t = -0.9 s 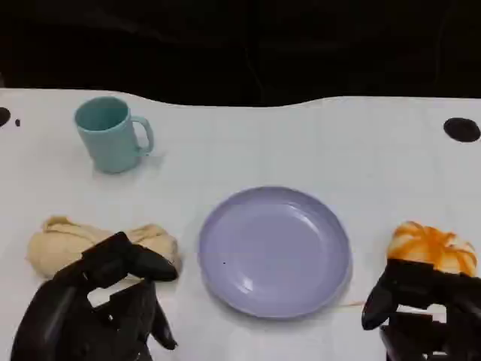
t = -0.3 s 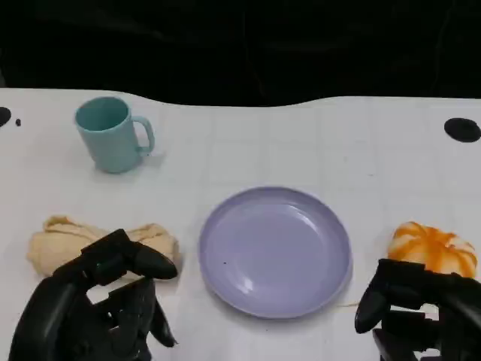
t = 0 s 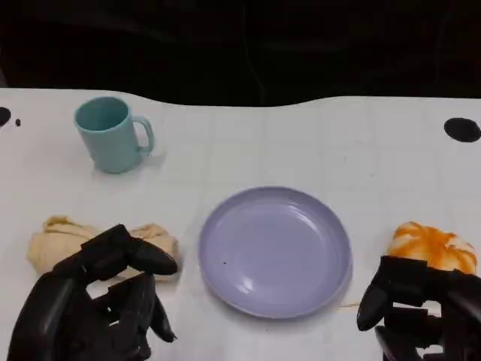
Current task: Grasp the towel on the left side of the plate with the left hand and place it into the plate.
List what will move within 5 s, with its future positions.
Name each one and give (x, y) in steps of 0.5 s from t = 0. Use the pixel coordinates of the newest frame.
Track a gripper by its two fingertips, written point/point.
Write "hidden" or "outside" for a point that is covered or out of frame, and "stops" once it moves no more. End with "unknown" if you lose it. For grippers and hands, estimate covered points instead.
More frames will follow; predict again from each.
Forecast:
rolled beige towel: (103, 251) (103, 251) (103, 251) (103, 251) (99, 253) (109, 242) (162, 223) (227, 214) (262, 235) (269, 250) (269, 250)
left gripper: (174, 339)/(177, 269) (146, 302)/(152, 216) (124, 288)/(133, 193) (112, 287)/(126, 208) (104, 282)/(119, 232) (113, 267)/(126, 227) (164, 251)/(179, 205) (228, 242)/(242, 194) (258, 258)/(277, 191) (253, 262)/(280, 170) (236, 251)/(261, 171)
right gripper: (377, 328)/(362, 328) (367, 331)/(352, 332) (365, 334)/(349, 335) (364, 337)/(349, 337) (363, 337)/(348, 337) (363, 337)/(348, 337) (368, 339)/(353, 340) (369, 342)/(355, 343) (367, 345)/(353, 347) stops

